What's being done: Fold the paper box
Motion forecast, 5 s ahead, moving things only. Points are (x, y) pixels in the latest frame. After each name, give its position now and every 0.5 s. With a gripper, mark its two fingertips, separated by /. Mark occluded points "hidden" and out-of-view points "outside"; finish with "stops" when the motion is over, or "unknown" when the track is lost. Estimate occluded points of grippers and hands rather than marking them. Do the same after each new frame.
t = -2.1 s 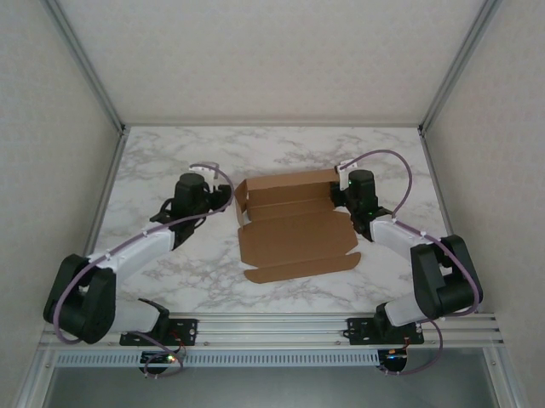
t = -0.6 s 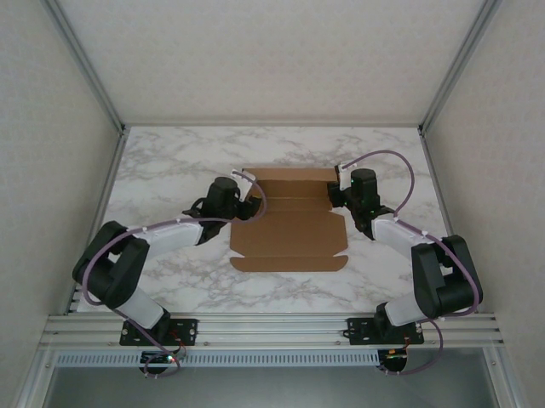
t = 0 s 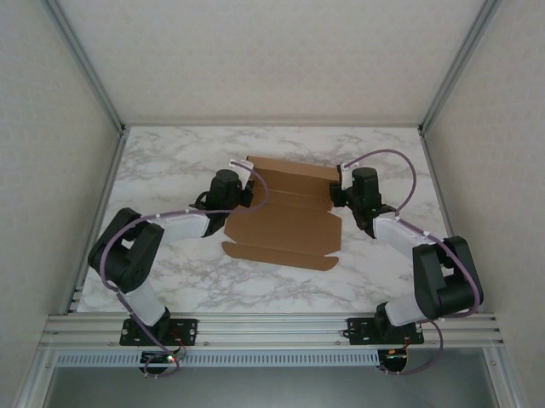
robot's left gripper: (245, 177)/(250, 179) (241, 174)/(242, 175) (242, 176)/(243, 176) (246, 177)/(247, 178) (247, 177)/(248, 177) (251, 174)/(252, 175) (254, 170)/(255, 170) (245, 179)/(258, 181) (223, 161)/(238, 161) (213, 166)/(228, 164) (214, 169)/(229, 167)
robot's right gripper: (333, 184)/(337, 184) (322, 193)/(329, 192) (309, 197)/(329, 193) (308, 155)/(318, 154) (282, 166)/(286, 167) (279, 171)/(284, 172) (279, 170)/(285, 170) (281, 161)/(290, 162) (269, 153)/(275, 155) (266, 162)/(272, 163) (276, 155)/(284, 156)

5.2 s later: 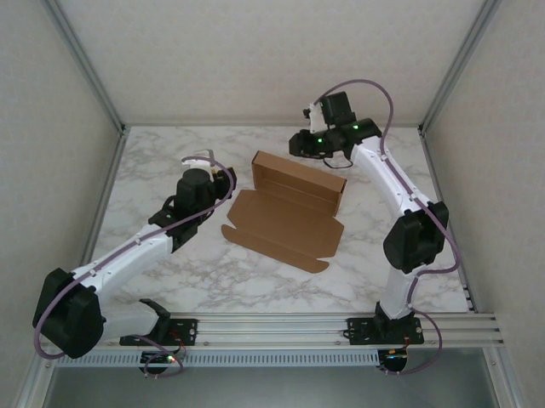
brown cardboard box: (288, 211) (290, 207) (298, 192) (290, 201) (272, 224) (271, 223) (270, 220) (265, 219) (258, 221) stops
robot's left gripper: (214, 171)/(229, 169) (209, 168)/(224, 166) (208, 169)/(223, 168) (194, 161)/(210, 159) (188, 166)/(204, 163) (183, 171)/(200, 167) (186, 171)/(203, 168) (179, 169)/(195, 166) (162, 170)/(179, 164) stops
robot's right gripper: (291, 151)/(299, 151) (303, 167)/(310, 169) (322, 153)/(328, 156) (316, 201)/(325, 207) (301, 184)/(317, 186) (271, 198)/(280, 182) (265, 194)/(270, 181) (283, 193)/(288, 187) (300, 222)/(314, 215) (282, 206)/(291, 195) (283, 204)/(287, 198)

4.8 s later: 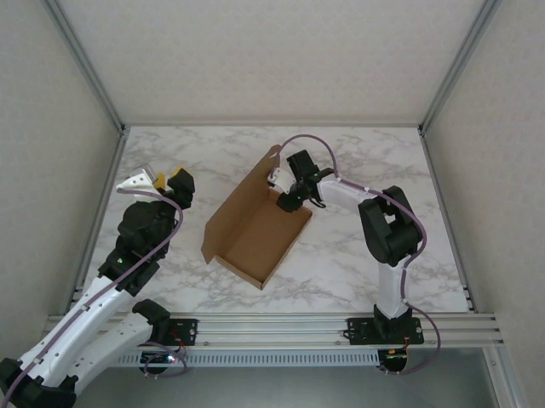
brown cardboard box: (255, 222) (257, 220) (261, 214) (272, 190) (276, 190) (276, 190) (276, 190) (276, 190) (276, 188) (274, 185) (266, 182)
robot's left gripper: (161, 173)/(180, 166) (161, 173)/(180, 166) (161, 173)/(179, 166) (162, 174)/(181, 166) (173, 171)/(194, 163) (161, 156)/(184, 146) (165, 172)/(190, 169) (191, 175)/(213, 180) (207, 162)/(225, 168) (220, 162)/(224, 164) (221, 164)/(223, 164)
robot's right gripper: (282, 203)/(287, 194) (285, 202)/(287, 200) (292, 198)/(293, 196) (316, 200)/(321, 199) (315, 196)/(338, 198) (340, 159)/(362, 161) (337, 161)/(360, 155) (328, 166)/(345, 153) (323, 158)/(337, 146) (317, 159)/(322, 155) (310, 158)/(315, 157)

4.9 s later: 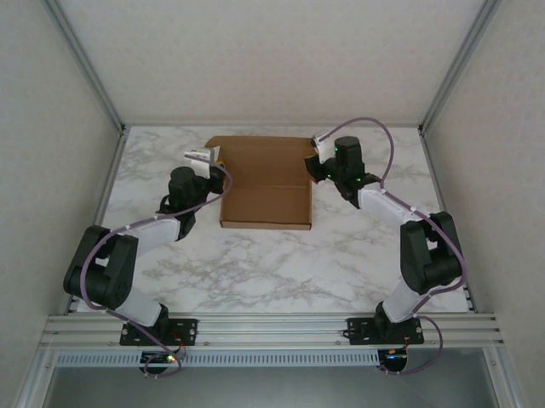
brown cardboard box: (266, 182) (267, 182) (269, 183) (269, 194) (268, 201) (270, 204) (270, 204) stops
robot's left gripper: (219, 162)/(222, 163) (225, 167)/(227, 167) (221, 163)/(223, 163) (225, 183)/(228, 183) (223, 187)/(227, 186) (224, 191)/(228, 191) (224, 196)/(227, 196) (224, 197)/(227, 197) (226, 196)/(229, 196) (224, 190)/(228, 190) (226, 190)/(229, 190)
robot's right gripper: (308, 159)/(312, 157) (318, 149)/(323, 151) (312, 152)/(316, 155) (309, 171)/(314, 172) (309, 177)/(314, 179) (310, 180)/(315, 181) (310, 186)/(316, 187) (305, 190)/(312, 191) (296, 192)/(304, 193) (291, 189)/(308, 186) (295, 158)/(311, 157)

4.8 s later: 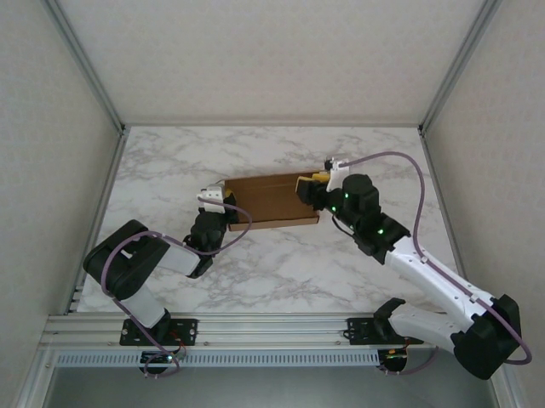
robot's left gripper: (225, 189)/(229, 190) (225, 192)/(232, 193) (223, 191)/(239, 192) (220, 207)/(235, 208) (211, 176)/(230, 176) (215, 191)/(233, 185) (213, 206)/(228, 199) (218, 207)/(232, 200) (225, 208)/(235, 202) (226, 206)/(235, 201) (212, 200)/(228, 192)
robot's right gripper: (300, 179)/(313, 177) (286, 166)/(302, 167) (287, 175)/(301, 176) (286, 175)/(301, 177) (287, 193)/(302, 194) (289, 210)/(302, 211) (287, 206)/(301, 207) (311, 186)/(327, 191) (310, 201)/(322, 204) (311, 201)/(321, 204) (312, 189)/(330, 194)

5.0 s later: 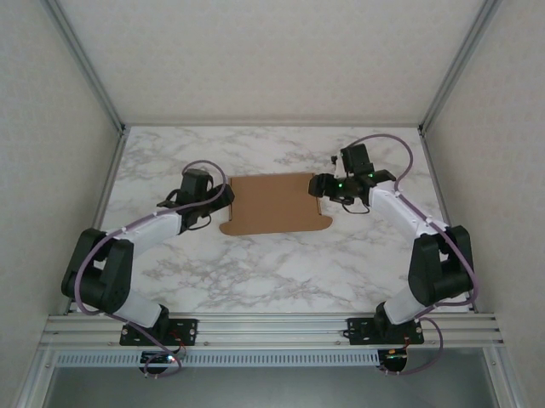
robot's left gripper: (212, 200)/(228, 192) (218, 203)/(228, 197) (223, 202)/(232, 198) (227, 204)/(237, 199) (231, 200)/(237, 196) (231, 200)/(236, 197) (233, 199)/(236, 197) (233, 199)/(236, 197) (233, 198)/(236, 196) (218, 194)/(228, 191) (251, 213)/(260, 224)
robot's right gripper: (312, 190)/(329, 195) (315, 183)/(329, 190) (313, 188)/(325, 196) (306, 199)/(316, 207) (306, 199)/(317, 207) (306, 194)/(321, 206) (301, 192)/(316, 205) (294, 191)/(304, 203) (296, 190)/(303, 199) (300, 186)/(306, 195) (301, 188)/(307, 198)

